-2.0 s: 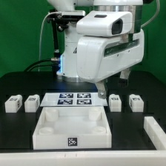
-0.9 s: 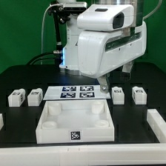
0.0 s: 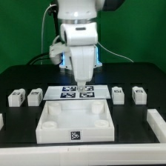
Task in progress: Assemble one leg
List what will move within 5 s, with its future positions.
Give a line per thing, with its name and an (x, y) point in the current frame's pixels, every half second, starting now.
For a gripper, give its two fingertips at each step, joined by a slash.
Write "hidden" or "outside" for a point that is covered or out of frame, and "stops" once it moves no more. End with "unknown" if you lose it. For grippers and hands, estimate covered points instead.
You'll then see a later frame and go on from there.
white square tabletop: (75, 121) (75, 121) (75, 121) (88, 123) (101, 126) (114, 128) (120, 129) stops
robot gripper: (81, 92)/(84, 79) (75, 116)/(77, 100) (75, 108)/(76, 106) (86, 111)/(86, 108) (97, 113)/(96, 110) (107, 115)/(107, 112) (113, 116)/(112, 113) (114, 117)/(113, 114) (111, 123)/(109, 108) (113, 115)/(112, 99) (119, 93)/(121, 79)

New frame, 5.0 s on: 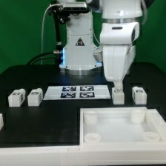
white table leg with tags: (139, 95) (139, 95) (139, 95) (139, 95) (139, 95) (139, 95) (139, 95) (143, 95) (143, 94) (139, 74) (138, 65)
robot gripper: (119, 93)/(121, 79) (118, 90)/(139, 78) (125, 88)/(155, 83) (123, 88)/(153, 84) (126, 89)/(155, 86) (127, 92)/(156, 90) (129, 98)/(157, 95) (135, 97)/(149, 96) (135, 96)/(148, 95) (131, 77)/(146, 74) (130, 66)/(147, 63)

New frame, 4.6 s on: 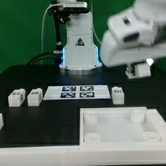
white table leg with tags: (138, 69) (138, 64) (139, 60) (141, 68) (145, 85) (148, 103) (151, 111) (152, 115) (152, 118) stops
robot gripper: (130, 72)/(146, 69) (130, 65)/(147, 62) (129, 58)/(148, 54) (131, 66)/(151, 61) (134, 83)/(155, 78) (137, 101)/(159, 95) (139, 108)/(161, 102) (141, 112)/(163, 106) (140, 116)/(163, 110) (138, 119)/(164, 112) (133, 119)/(165, 110)

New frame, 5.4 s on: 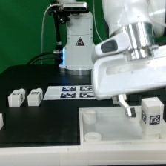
robot gripper: (134, 116)/(165, 106) (135, 107)/(165, 97) (135, 110)/(165, 100) (133, 115)/(165, 105) (132, 118)/(165, 110) (137, 116)/(161, 113) (138, 113)/(157, 118) (148, 112)/(156, 121) (144, 109)/(165, 122) (133, 114)/(165, 116) (138, 114)/(162, 118)

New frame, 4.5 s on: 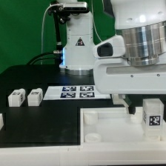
robot gripper: (133, 114)/(165, 116) (138, 114)/(162, 118) (144, 114)/(157, 121) (149, 114)/(153, 123) (139, 112)/(163, 124) (134, 114)/(165, 117) (138, 115)/(162, 117) (140, 115)/(159, 119) (143, 114)/(155, 123) (140, 114)/(160, 124) (131, 115)/(165, 119)

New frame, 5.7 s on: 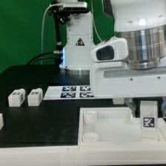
white table leg with tags: (149, 122) (150, 122) (151, 122) (152, 122) (152, 122) (149, 122) (148, 123) (151, 123) (154, 123) (153, 123) (151, 123)
robot gripper: (138, 118)/(160, 117) (139, 115)/(158, 121) (142, 115)/(161, 124) (144, 112)/(164, 125) (136, 115)/(165, 119) (135, 119)/(161, 120) (136, 120)/(157, 122) (143, 119)/(156, 126) (153, 119)/(154, 130) (155, 118)/(152, 130) (152, 112)/(154, 133)

